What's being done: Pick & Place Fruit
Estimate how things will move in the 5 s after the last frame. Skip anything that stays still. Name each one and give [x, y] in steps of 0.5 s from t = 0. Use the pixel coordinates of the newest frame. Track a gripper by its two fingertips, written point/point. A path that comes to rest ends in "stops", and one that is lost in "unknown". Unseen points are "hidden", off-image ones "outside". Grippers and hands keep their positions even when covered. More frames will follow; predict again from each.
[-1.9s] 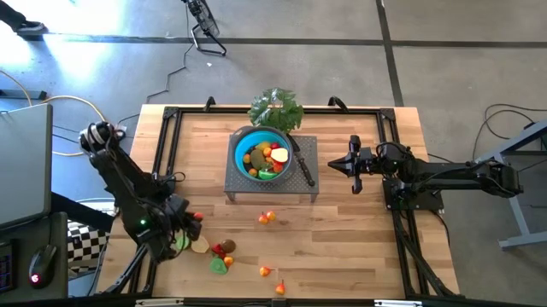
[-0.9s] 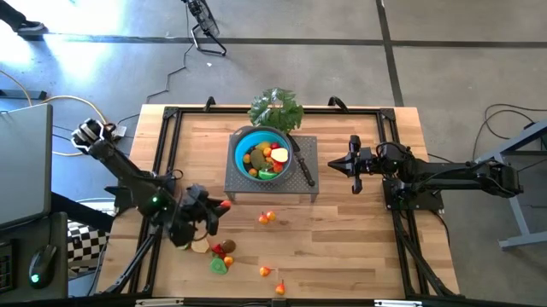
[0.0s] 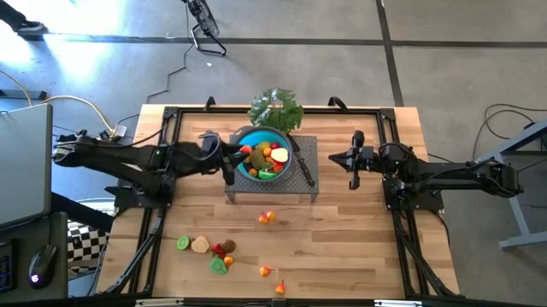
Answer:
red-yellow cherry: [245, 150] [246, 142] [253, 141] [257, 145] stops
robot's left gripper: [246, 148]/[250, 154] [246, 140]/[250, 146] [253, 139]/[258, 145] [254, 144]/[259, 149] [254, 144]/[259, 149] [254, 142]/[261, 151] [252, 138]/[260, 147] [215, 175]/[225, 183] [196, 215]/[208, 218] [188, 244]/[201, 246] [181, 242]/[192, 250]

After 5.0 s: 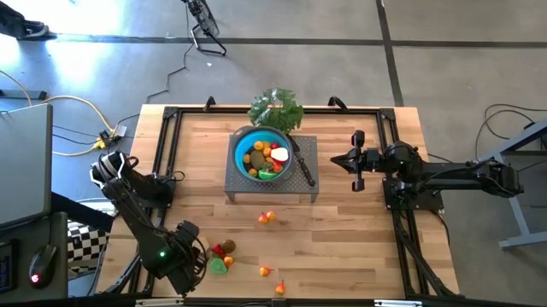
robot's left gripper: [181, 242]/[192, 250] [178, 222]/[188, 231] [182, 199]/[189, 209] [186, 220]/[192, 231] [186, 221]/[192, 232] [186, 220]/[192, 231] [187, 220]/[192, 236] [188, 226]/[189, 247] [184, 236]/[185, 256] stops
robot's right gripper: [331, 159]/[331, 159] [331, 158]/[331, 158] [332, 148]/[332, 148] [332, 149]/[332, 149] stops

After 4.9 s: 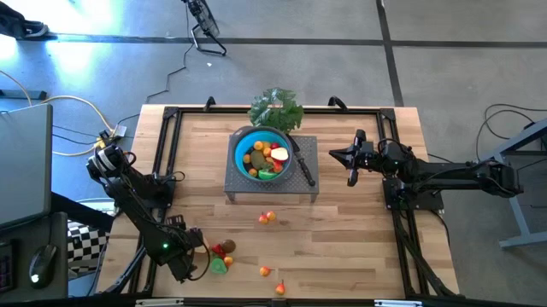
robot's left gripper: [184, 234]/[186, 253] [182, 237]/[186, 255] [181, 240]/[184, 254] [181, 241]/[184, 254] [181, 241]/[184, 254] [185, 246]/[188, 259] [198, 256]/[203, 268] [225, 236]/[231, 248] [239, 197]/[245, 209] [246, 144]/[256, 155] [242, 139]/[253, 147]

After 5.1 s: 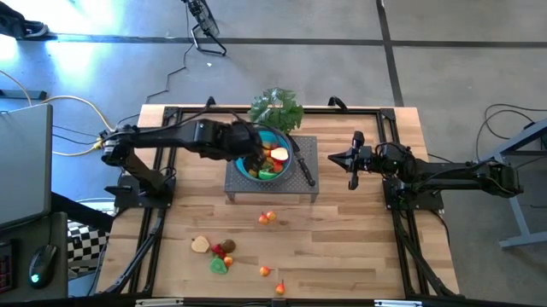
robot's left gripper: [242, 143]/[253, 151] [250, 151]/[261, 158] [249, 149]/[262, 159] [250, 149]/[261, 159] [231, 178]/[240, 184] [218, 201]/[228, 205] [217, 217]/[225, 224] [218, 229]/[226, 237] [223, 216]/[224, 218] [215, 209]/[215, 209] [203, 221]/[203, 221]

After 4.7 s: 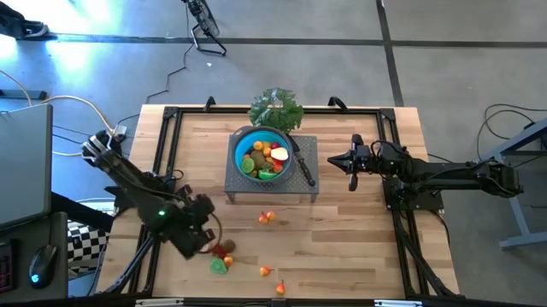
robot's left gripper: [211, 209]/[211, 209] [197, 231]/[197, 231] [197, 233]/[197, 233] [196, 226]/[199, 238] [198, 220]/[205, 242] [199, 226]/[200, 250] [199, 229]/[199, 253] [203, 232]/[202, 256] [202, 232]/[203, 255] [202, 235]/[203, 253] [203, 237]/[203, 253]

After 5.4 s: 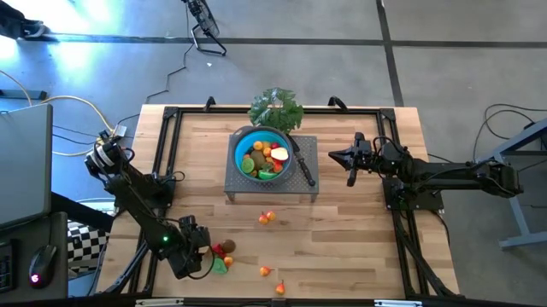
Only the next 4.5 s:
red apple half: [201, 245] [202, 244] [210, 231] [230, 204] [254, 180] [254, 159] [252, 147] [255, 149] [258, 150] [260, 146]
robot's left gripper: [202, 237]/[204, 253] [202, 237]/[205, 253] [214, 224]/[218, 239] [235, 200]/[242, 214] [256, 172]/[263, 185] [257, 150]/[267, 162] [250, 141]/[262, 150] [253, 146]/[264, 155] stops

